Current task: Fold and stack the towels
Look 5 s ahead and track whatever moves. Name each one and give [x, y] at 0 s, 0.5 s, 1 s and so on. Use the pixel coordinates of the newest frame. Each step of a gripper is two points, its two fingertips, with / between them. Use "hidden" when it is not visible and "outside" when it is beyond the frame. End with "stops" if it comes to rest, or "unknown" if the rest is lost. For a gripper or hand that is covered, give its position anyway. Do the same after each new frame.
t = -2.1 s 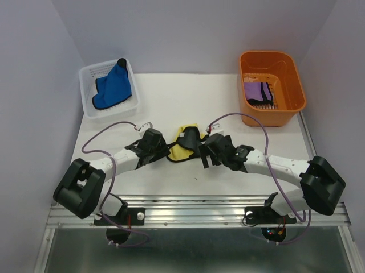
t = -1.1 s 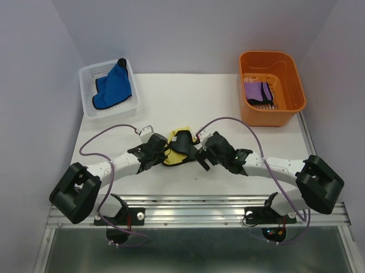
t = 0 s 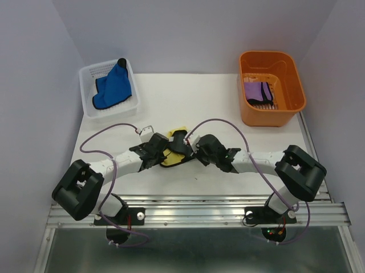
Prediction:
yellow and black towel: [177, 148] [182, 148] [186, 148] [191, 148] [191, 140] [192, 132] [194, 142] [192, 133] [193, 124] [195, 127] [195, 128]
robot's left gripper: [160, 157]/[160, 157] [165, 132]/[165, 132] [168, 128]/[168, 128] [172, 132]/[172, 132] [168, 73]/[168, 73] [152, 81]/[152, 81] [161, 116]/[161, 116] [162, 112]/[162, 112] [162, 109]/[162, 109] [166, 126]/[166, 126] [166, 130]/[166, 130]
robot's right gripper: [198, 155]/[198, 155] [198, 141]/[198, 141] [213, 144]/[213, 144] [216, 154]/[216, 154] [216, 89]/[216, 89] [225, 91]/[225, 91] [228, 126]/[228, 126] [218, 121]/[218, 121] [217, 109]/[217, 109] [221, 122]/[221, 122] [220, 130]/[220, 130]

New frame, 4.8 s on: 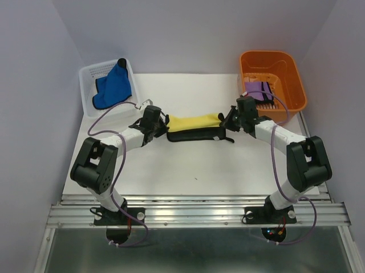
yellow and black towel: [195, 127] [195, 128] [196, 129] [196, 129] [196, 129] [196, 129] [196, 129] [196, 129] [196, 129] [197, 129] [193, 138]
robot's left gripper: [167, 128]/[167, 128] [167, 134]/[167, 134] [167, 134]/[169, 133] [162, 133]/[172, 127] [171, 121]/[182, 116] [170, 126]/[181, 121] [168, 126]/[179, 120] [165, 122]/[176, 117] [162, 132]/[172, 127] [169, 128]/[169, 128] [165, 140]/[165, 140]
robot's right gripper: [221, 125]/[221, 125] [221, 131]/[221, 131] [220, 132]/[223, 134] [213, 125]/[227, 132] [201, 125]/[217, 128] [201, 124]/[217, 126] [204, 124]/[221, 125] [196, 121]/[211, 119] [190, 135]/[204, 134] [191, 134]/[206, 133] [195, 142]/[210, 140]

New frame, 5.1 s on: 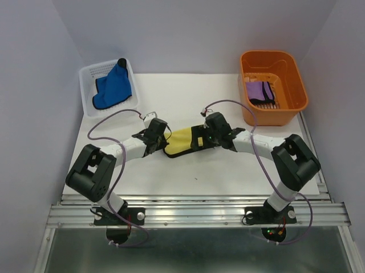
yellow and black towel: [191, 140] [186, 142] [185, 142] [185, 143] [184, 144] [186, 143] [186, 143] [186, 143] [187, 142] stops
robot's left gripper: [163, 143]/[163, 143] [158, 141]/[158, 141] [158, 142]/[158, 142] [157, 142]/[157, 142] [161, 143]/[161, 143] [164, 139]/[164, 139] [164, 138]/[164, 138] [166, 139]/[166, 139] [180, 133]/[180, 133] [194, 132]/[194, 132] [199, 133]/[199, 133]
robot's right gripper: [190, 146]/[206, 142] [187, 151]/[191, 150] [182, 148]/[185, 148] [182, 147]/[185, 147] [177, 153]/[180, 152] [199, 138]/[209, 139] [208, 140]/[216, 141] [209, 146]/[211, 146] [204, 147]/[206, 147] stops

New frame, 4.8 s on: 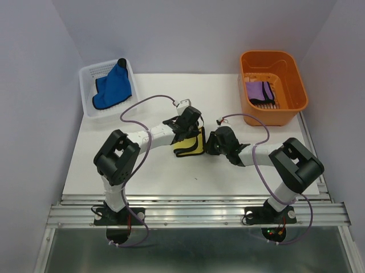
yellow and black towel: [190, 142] [190, 142] [191, 142] [191, 142] [191, 142] [191, 142] [192, 141] [202, 126] [222, 97] [250, 74] [262, 75]
robot's left gripper: [197, 132]/[197, 132] [202, 135]/[202, 135] [200, 137]/[205, 135] [189, 125]/[206, 120] [156, 149]/[174, 143] [155, 148]/[171, 141] [154, 149]/[171, 141] [152, 149]/[169, 141] [143, 135]/[159, 124] [136, 129]/[153, 119] [132, 129]/[149, 119]
robot's right gripper: [203, 147]/[205, 147] [203, 148]/[204, 148] [203, 148]/[205, 148] [207, 144]/[219, 145] [199, 137]/[212, 137] [199, 138]/[205, 138] [201, 138]/[201, 138] [206, 124]/[206, 124] [227, 85]/[227, 85] [257, 63]/[257, 63] [270, 65]/[270, 65]

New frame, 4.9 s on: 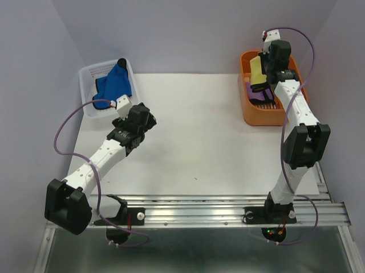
yellow and black towel: [262, 73] [260, 80] [258, 85] [259, 89] stops
blue and black towel: [113, 87] [113, 87] [113, 87] [113, 87] [113, 87] [113, 87] [113, 87] [114, 87] [115, 84] [112, 64] [128, 41]
robot's left gripper: [132, 129]/[148, 119] [131, 129]/[148, 120] [133, 129]/[150, 119] [135, 127]/[151, 118] [136, 121]/[153, 112] [124, 101]/[142, 91] [110, 75]/[125, 68] [101, 92]/[116, 86] [115, 92]/[115, 92] [106, 66]/[106, 66] [118, 28]/[118, 28]
robot's right gripper: [269, 63]/[269, 63] [264, 68]/[264, 68] [256, 80]/[256, 80] [255, 83]/[261, 82] [260, 72]/[279, 71] [253, 61]/[273, 63] [243, 106]/[260, 109] [249, 112]/[267, 117] [251, 113]/[269, 118] [251, 113]/[269, 118] [254, 100]/[272, 107]

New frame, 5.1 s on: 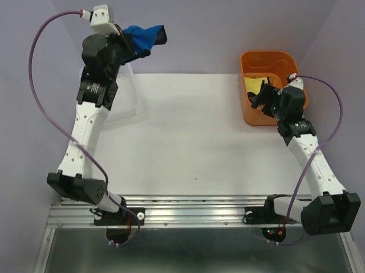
blue and black towel: [139, 43] [196, 135] [202, 146] [205, 152] [206, 153] [202, 146] [196, 120] [195, 135] [196, 163] stops
robot's left gripper: [129, 34]/[129, 34] [188, 107]/[199, 111] [166, 146]/[183, 144] [173, 141]/[187, 139] [183, 141]/[183, 141] [183, 138]/[183, 138] [183, 98]/[183, 98] [166, 144]/[167, 143] [154, 164]/[169, 158] [157, 164]/[173, 159] [161, 183]/[173, 181]
robot's right gripper: [254, 98]/[272, 105] [247, 114]/[264, 119] [228, 145]/[244, 148] [217, 171]/[234, 174] [220, 172]/[229, 173] [224, 162]/[224, 162] [217, 116]/[217, 116] [220, 158]/[222, 158] [221, 168]/[236, 170] [220, 161]/[236, 163] [219, 177]/[235, 179]

